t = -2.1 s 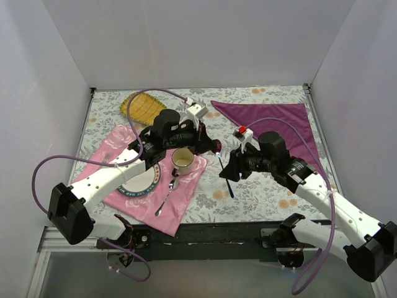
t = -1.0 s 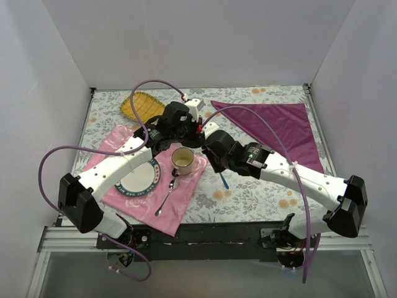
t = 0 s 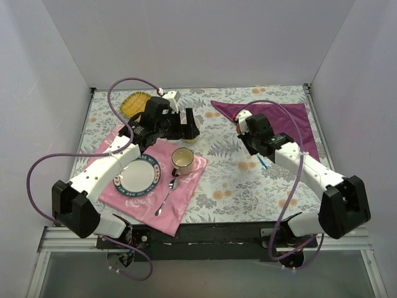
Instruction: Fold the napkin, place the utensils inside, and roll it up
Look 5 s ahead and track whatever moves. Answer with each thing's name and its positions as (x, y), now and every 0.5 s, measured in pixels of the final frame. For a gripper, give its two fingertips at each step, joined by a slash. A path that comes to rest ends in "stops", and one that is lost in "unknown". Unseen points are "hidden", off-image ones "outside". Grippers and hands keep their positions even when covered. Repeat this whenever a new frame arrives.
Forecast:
iridescent spoon with blue handle: (252, 148) (267, 137) (266, 133) (268, 136) (268, 139) stops
robot's left gripper: (178, 132)/(199, 132) (181, 139)/(201, 138) (183, 140)/(202, 139) (183, 142)/(202, 141) (183, 142)/(202, 142) (183, 143)/(202, 142) (183, 143)/(203, 142) (184, 143)/(203, 143) (196, 127)/(213, 123) (218, 110)/(231, 103) (217, 106)/(229, 102)
robot's right gripper: (251, 145)/(251, 145) (267, 131)/(267, 131) (263, 133)/(263, 133) (266, 136)/(266, 136) (266, 139)/(266, 139) (265, 140)/(265, 140) (266, 140)/(266, 140) (264, 140)/(267, 138) (255, 137)/(257, 136) (251, 147)/(257, 147) (251, 136)/(259, 136)

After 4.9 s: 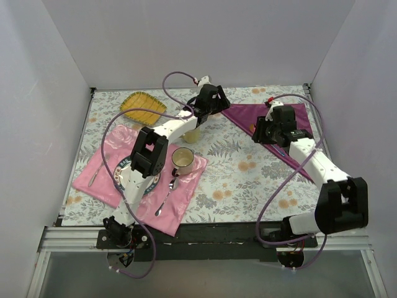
robot's left gripper: (218, 107)/(229, 102) (186, 89)/(200, 82) (167, 106)/(180, 97) (169, 110)/(182, 101) (170, 111)/(182, 101) (170, 111)/(182, 102) (170, 113)/(183, 103) (172, 116)/(183, 106) stops
robot's right gripper: (252, 137)/(260, 137) (218, 111)/(227, 108) (213, 110)/(222, 105) (213, 108)/(219, 103) (211, 105)/(216, 102) (214, 103)/(214, 103) (222, 99)/(222, 99) (243, 107)/(243, 107) (259, 118)/(259, 118) (269, 125)/(269, 125) (275, 131)/(275, 131)

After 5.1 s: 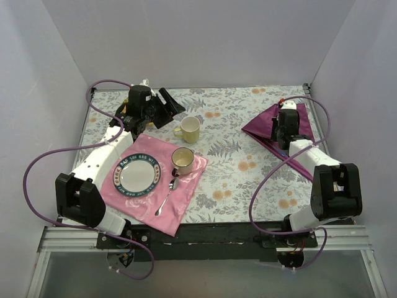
robot's left gripper: (173, 118)/(184, 109) (173, 118)/(184, 109) (173, 118)/(185, 109) (173, 118)/(185, 109) (175, 119)/(187, 110) (191, 121)/(202, 114) (209, 129)/(221, 124) (212, 132)/(224, 129) (210, 137)/(222, 135) (211, 140)/(223, 138) (211, 140)/(223, 138)
robot's right gripper: (277, 132)/(277, 132) (281, 136)/(281, 136) (280, 140)/(281, 140) (279, 144)/(281, 144) (279, 149)/(290, 152) (280, 148)/(287, 150) (280, 152)/(287, 154) (303, 158)/(318, 171) (321, 183)/(328, 197) (325, 183)/(329, 193) (329, 187)/(331, 193)

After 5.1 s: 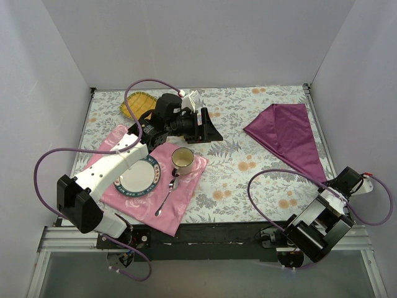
purple napkin: (289, 138) (285, 133) (282, 129) stops
robot's right gripper: (328, 189)/(328, 189) (312, 145)/(312, 145) (295, 120)/(295, 120) (283, 118)/(283, 118) (269, 117)/(269, 117) (262, 119)/(262, 119) (254, 123)/(254, 123) (251, 122)/(259, 120) (259, 126)/(267, 125) (254, 126)/(259, 125) (251, 127)/(252, 127)

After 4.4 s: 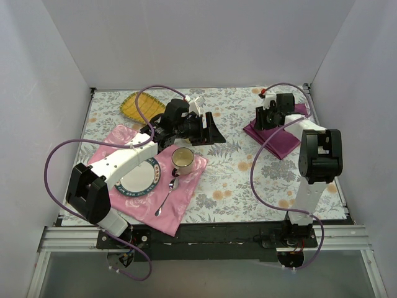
robot's left gripper: (214, 143)/(225, 140) (214, 143)/(225, 140) (214, 143)/(225, 140) (214, 143)/(225, 140) (214, 139)/(225, 138) (218, 141)/(229, 141) (222, 143)/(234, 142) (222, 142)/(234, 142) (222, 142)/(234, 142) (222, 141)/(234, 141) (227, 134)/(240, 131)
robot's right gripper: (254, 126)/(260, 125) (251, 128)/(253, 128) (251, 128)/(251, 128) (250, 129)/(257, 127) (269, 136)/(282, 134) (280, 137)/(287, 138) (266, 134)/(277, 133) (260, 145)/(271, 138) (262, 146)/(271, 139) (262, 145)/(269, 138) (257, 145)/(269, 139)

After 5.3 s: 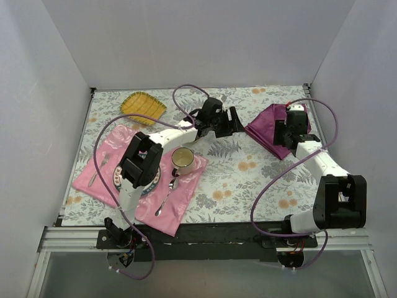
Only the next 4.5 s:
robot's left gripper: (232, 134)/(245, 130) (239, 135)/(252, 131) (243, 129)/(253, 125) (244, 128)/(254, 124) (245, 129)/(253, 125) (245, 129)/(252, 126) (247, 130)/(252, 128) (247, 131)/(250, 130) stops
robot's right gripper: (278, 140)/(293, 141) (274, 143)/(289, 144) (273, 142)/(287, 143) (271, 143)/(285, 143) (259, 144)/(272, 141) (257, 143)/(269, 138) (257, 142)/(268, 138) (256, 142)/(267, 136) (253, 142)/(264, 135) (250, 142)/(261, 135)

